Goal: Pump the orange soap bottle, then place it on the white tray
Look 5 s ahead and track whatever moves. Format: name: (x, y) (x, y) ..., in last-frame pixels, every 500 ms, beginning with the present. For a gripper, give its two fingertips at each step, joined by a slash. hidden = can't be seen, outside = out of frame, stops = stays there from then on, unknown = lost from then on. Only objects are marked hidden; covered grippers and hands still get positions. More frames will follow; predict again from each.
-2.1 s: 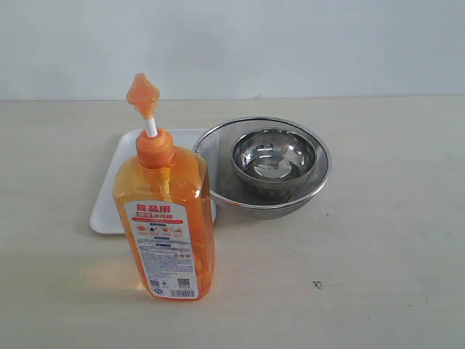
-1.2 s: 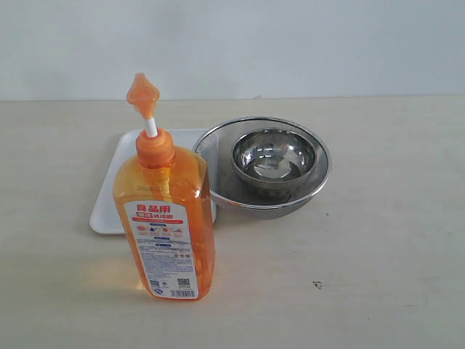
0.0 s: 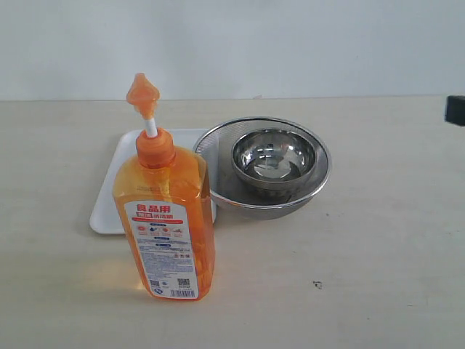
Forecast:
orange soap bottle: (166, 209) (166, 209) (166, 209) (166, 209) (166, 209) (166, 209) (166, 209) (165, 206) (164, 200) (143, 213) (138, 216)
robot's right gripper: outside (342, 146)/(342, 146) (299, 194)/(299, 194) (255, 262)/(255, 262) (227, 237)/(227, 237) (225, 233)/(227, 231) (203, 248)/(256, 201) (188, 270)/(232, 201) (174, 225)/(217, 161) (148, 278)/(182, 201) (143, 277)/(176, 198)

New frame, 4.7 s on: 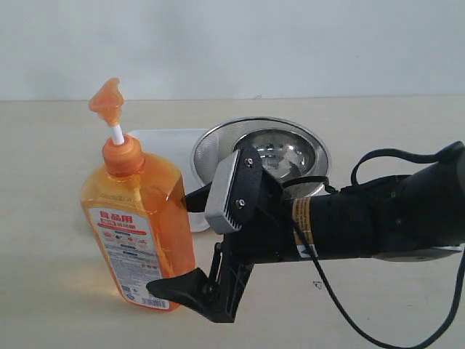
orange soap bottle: (138, 216) (138, 216) (137, 216) (135, 218) (130, 225) (131, 224) (131, 188) (182, 122) (323, 68) (395, 67) (397, 88)
robot's right gripper: (148, 287)/(179, 207) (132, 253)/(168, 178) (103, 267)/(140, 189) (103, 265)/(149, 201) (114, 263)/(140, 216) (114, 259)/(141, 214) (117, 256)/(141, 207) (152, 157)/(183, 107) (300, 87)/(349, 42) (372, 45)/(438, 19) (359, 98)/(413, 86)

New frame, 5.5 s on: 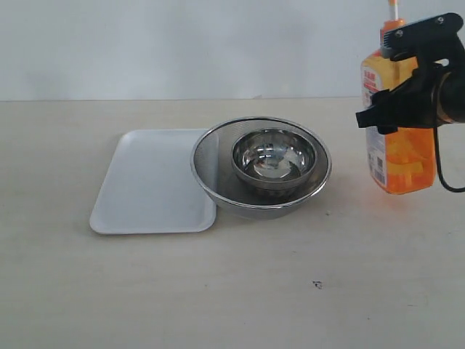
orange soap bottle: (398, 109) (384, 99) (378, 101) (377, 110) (372, 85) (365, 77) (357, 97) (352, 104) stops
robot's right gripper: (369, 112)/(414, 99) (359, 102)/(402, 93) (353, 105)/(395, 94) (355, 119)/(396, 107) (347, 87)/(388, 72) (341, 81)/(382, 70) (333, 106)/(372, 96) (329, 109)/(366, 97) stops

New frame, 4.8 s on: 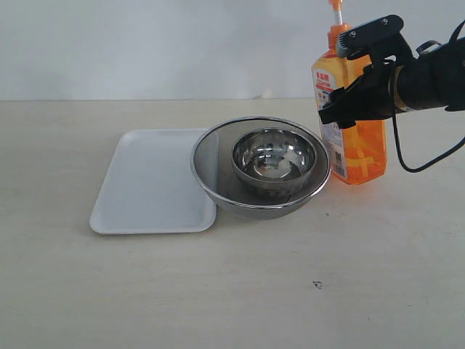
orange soap bottle: (349, 105) (349, 106) (346, 107) (341, 109) (336, 110) (341, 112) (347, 115) (346, 118) (350, 124) (353, 129) (358, 127)
large steel mesh strainer: (261, 168) (261, 168) (261, 168) (257, 170) (252, 172) stops
small steel bowl: (274, 161) (274, 161) (274, 161) (270, 163) (266, 165) stops
robot's right gripper: (327, 111)/(363, 96) (327, 111)/(363, 96) (323, 112)/(359, 98) (321, 114)/(355, 98) (315, 117)/(348, 99) (316, 116)/(350, 99) (326, 125)/(359, 104) (321, 128)/(352, 106) (341, 127)/(374, 102) (331, 132)/(362, 106) (341, 133)/(373, 106)

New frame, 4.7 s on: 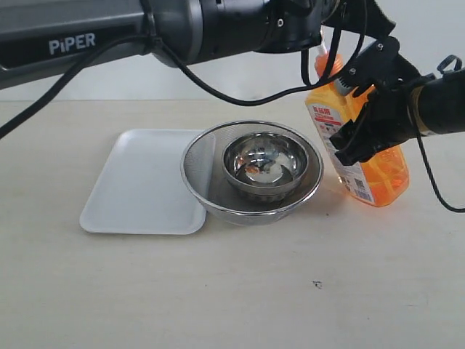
orange soap bottle: (355, 132) (361, 124) (358, 120) (358, 119) (359, 119) (359, 119) (360, 120) (362, 121) (360, 120) stops
robot's left gripper: outside outside outside (315, 5)/(319, 6) outside outside outside outside outside outside outside
robot's right gripper: (334, 140)/(365, 113) (339, 133)/(372, 105) (333, 136)/(364, 108) (338, 129)/(369, 100) stops

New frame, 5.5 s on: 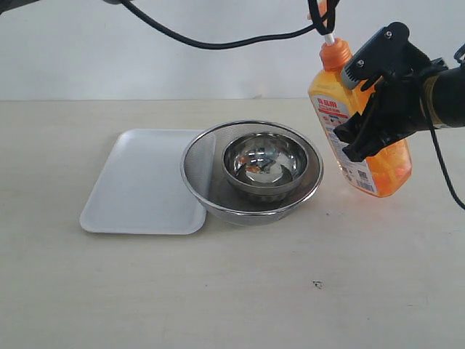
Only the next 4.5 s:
robot's left gripper: outside outside outside outside outside (328, 14)/(331, 15) (323, 1)/(327, 2) outside (334, 20)/(338, 21) (324, 29)/(328, 30)

